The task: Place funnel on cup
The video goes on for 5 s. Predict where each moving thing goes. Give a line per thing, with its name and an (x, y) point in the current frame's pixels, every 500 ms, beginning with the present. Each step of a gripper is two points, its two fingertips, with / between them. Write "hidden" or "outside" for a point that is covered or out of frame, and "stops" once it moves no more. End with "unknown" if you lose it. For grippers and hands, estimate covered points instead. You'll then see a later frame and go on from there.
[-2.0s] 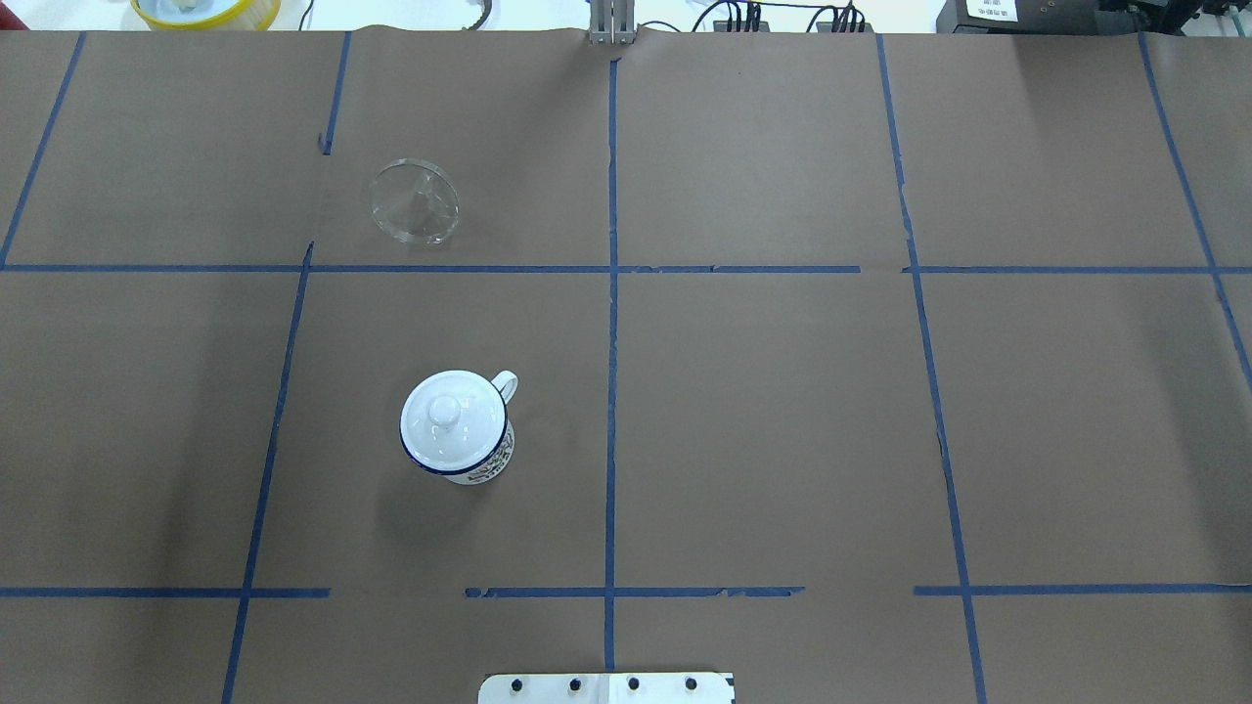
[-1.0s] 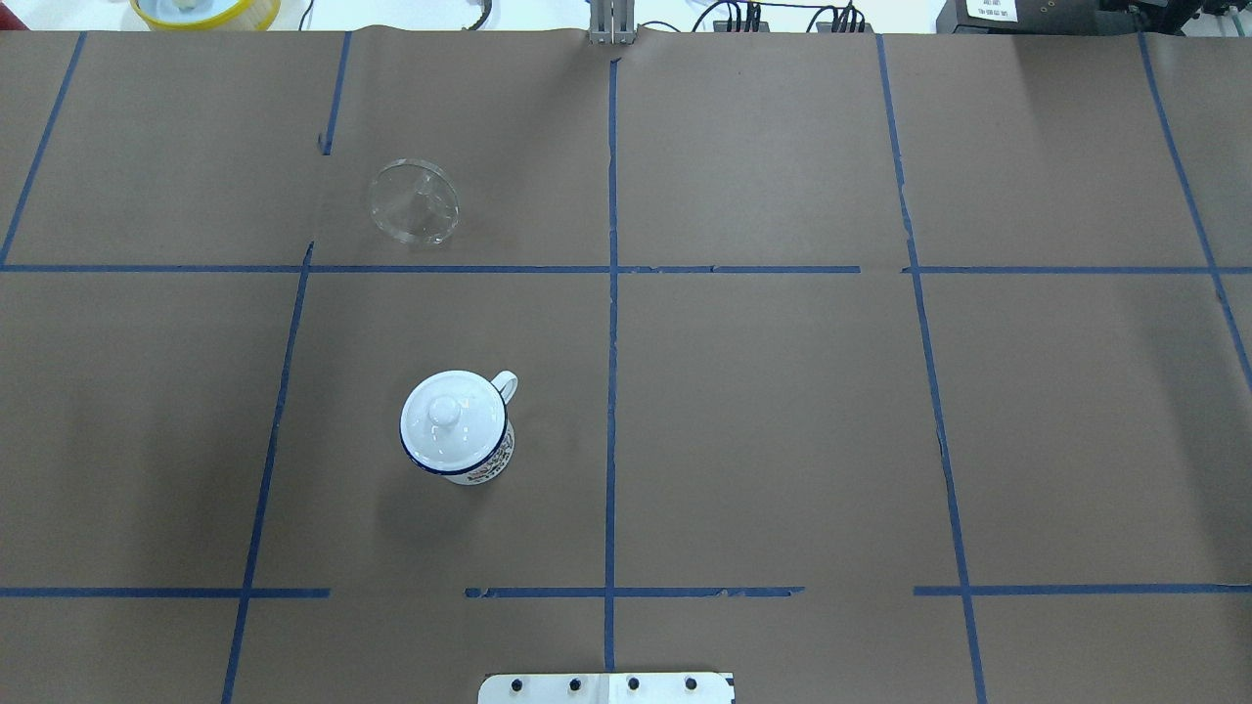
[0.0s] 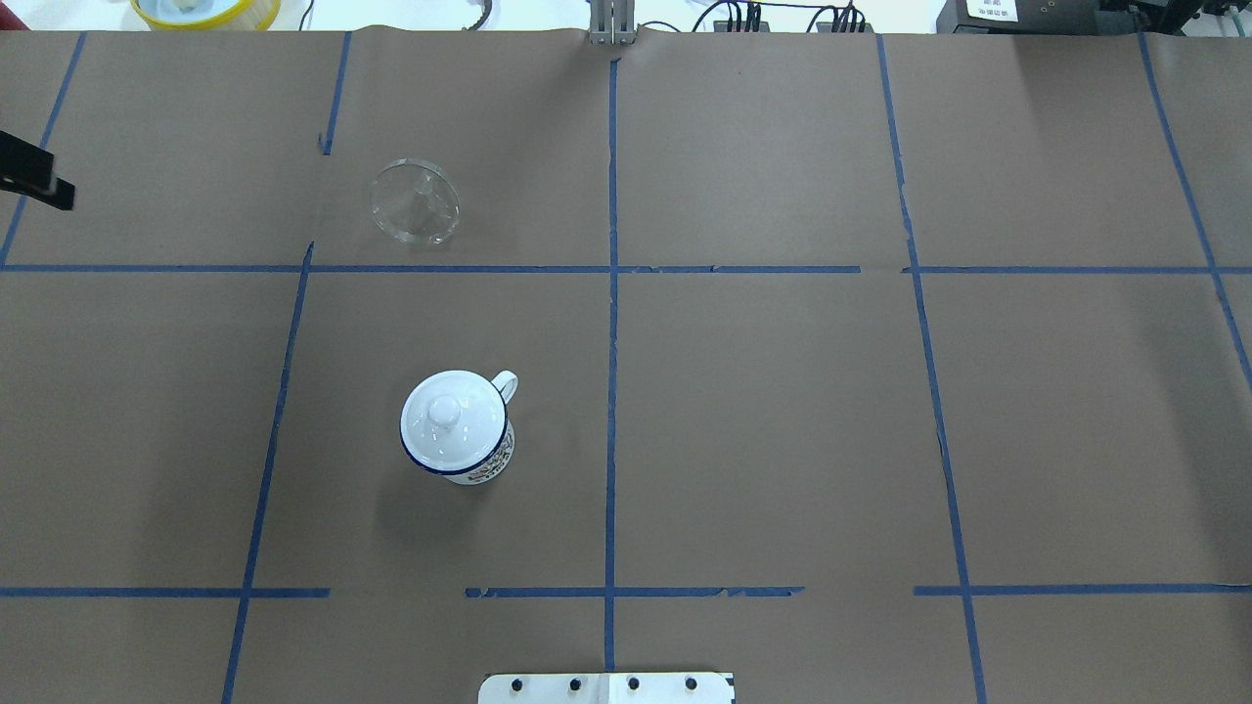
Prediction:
white enamel lid: (452, 420) (452, 420) (452, 420) (452, 420) (452, 420) (452, 420) (452, 420) (452, 420) (452, 420) (430, 409) (370, 381)
robot's left gripper: outside/(98, 217) (209, 330)/(308, 327) (333, 369)/(430, 367) (394, 386)/(480, 381) (405, 391)/(478, 387) (404, 396)/(469, 393) (407, 402)/(470, 399) (412, 408)/(470, 405) (417, 416)/(471, 414) (424, 419)/(457, 417) (360, 378)/(397, 378)

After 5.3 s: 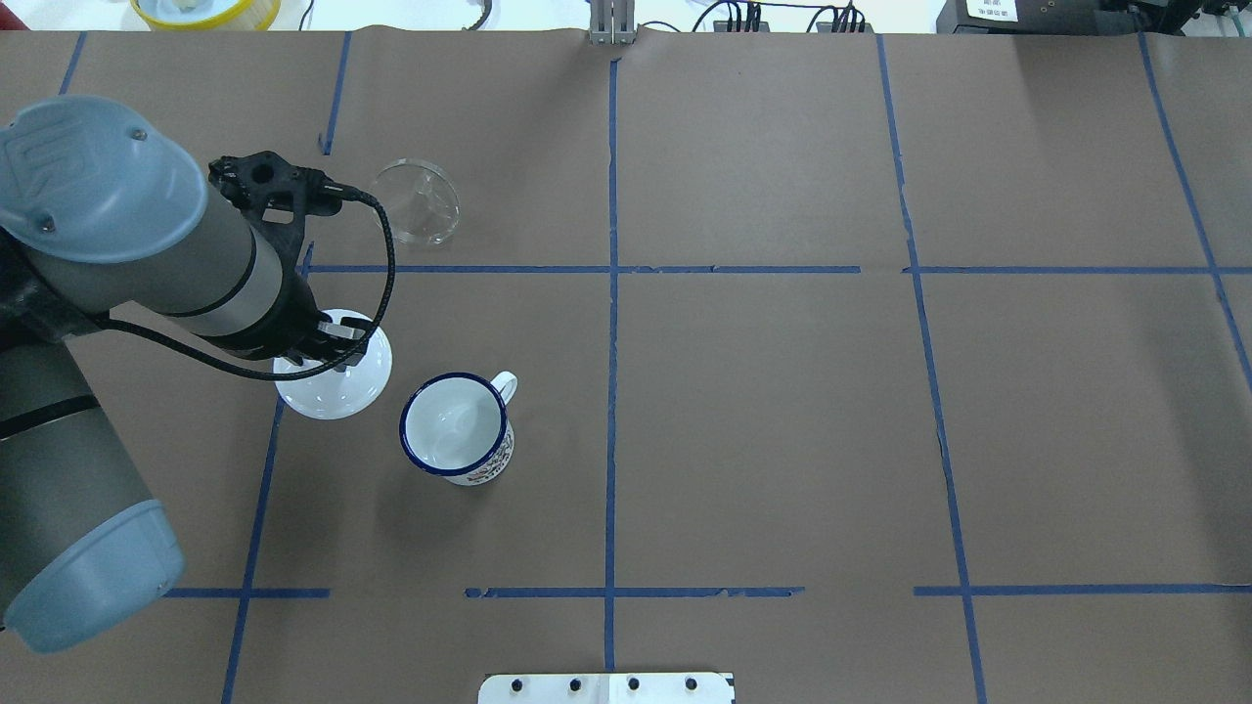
robot's left gripper: (310, 357)/(346, 362) (301, 358)/(332, 362) (309, 364)/(337, 367) (298, 360)/(351, 366) (273, 300)/(351, 292) (338, 242)/(398, 193) (403, 245)/(441, 186) (415, 242)/(449, 182) (410, 216)/(441, 156) (406, 203)/(433, 149) (422, 173)/(432, 154)

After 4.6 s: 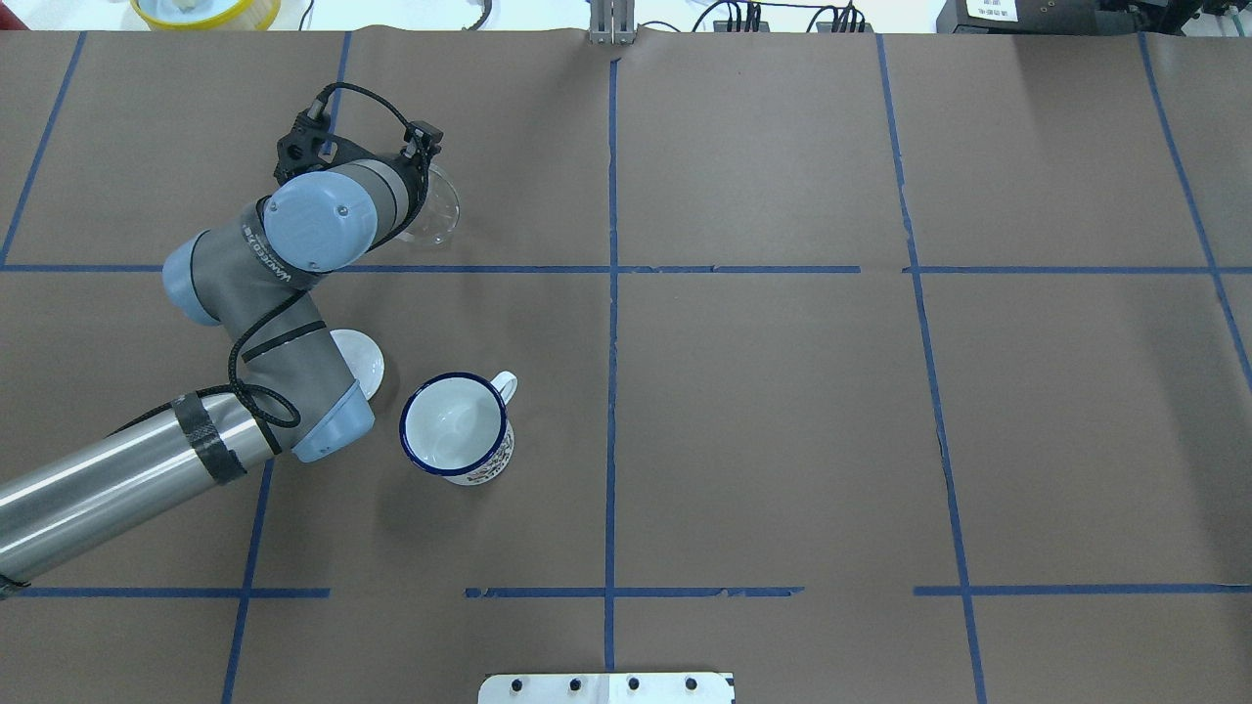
clear glass funnel: (415, 201) (413, 184) (408, 169) (342, 187) (332, 250) (379, 350) (404, 376) (440, 407) (449, 414) stops
robot's left gripper: (407, 200)/(433, 149) (426, 161)/(431, 150) (427, 125)/(428, 122) (380, 132)/(382, 129) (357, 199)/(361, 196) (437, 319)/(440, 317) (468, 364)/(472, 363) (485, 397)/(489, 396) (483, 407)/(519, 402) (461, 375)/(548, 365) (349, 230)/(440, 226)

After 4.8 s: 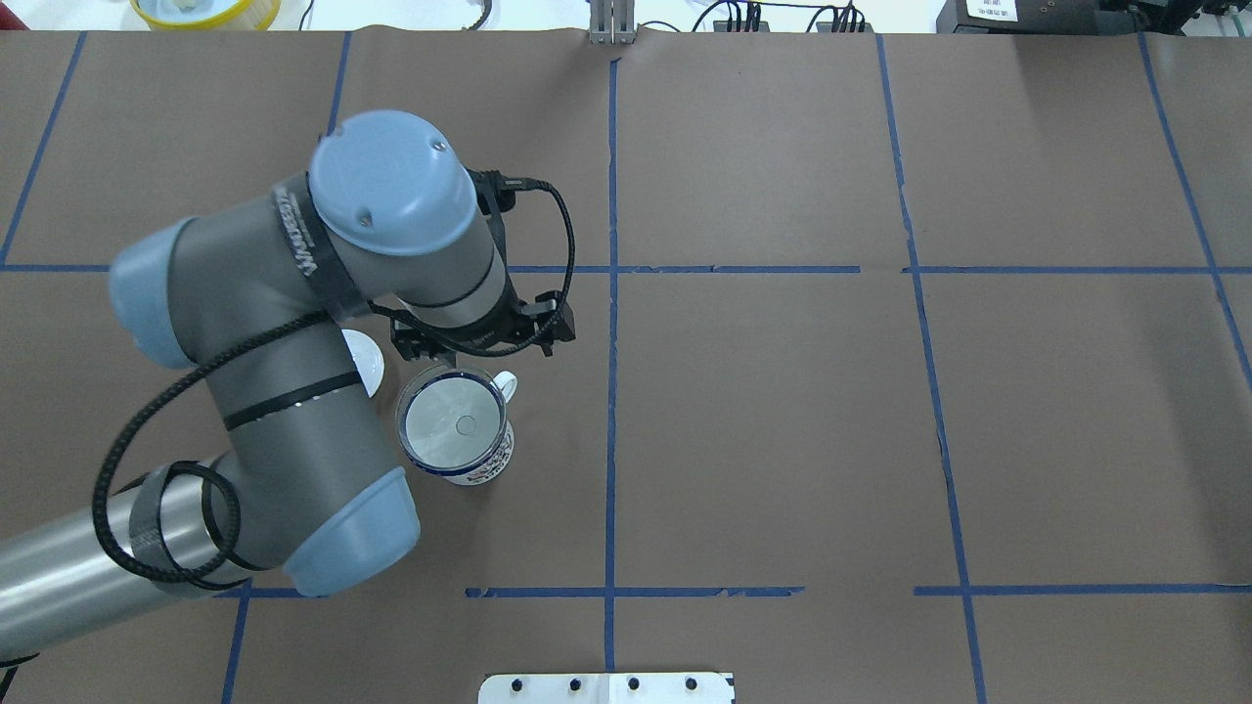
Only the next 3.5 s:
robot's left gripper: (428, 305)/(517, 297) (222, 169)/(315, 175) outside/(17, 145) outside outside outside stops

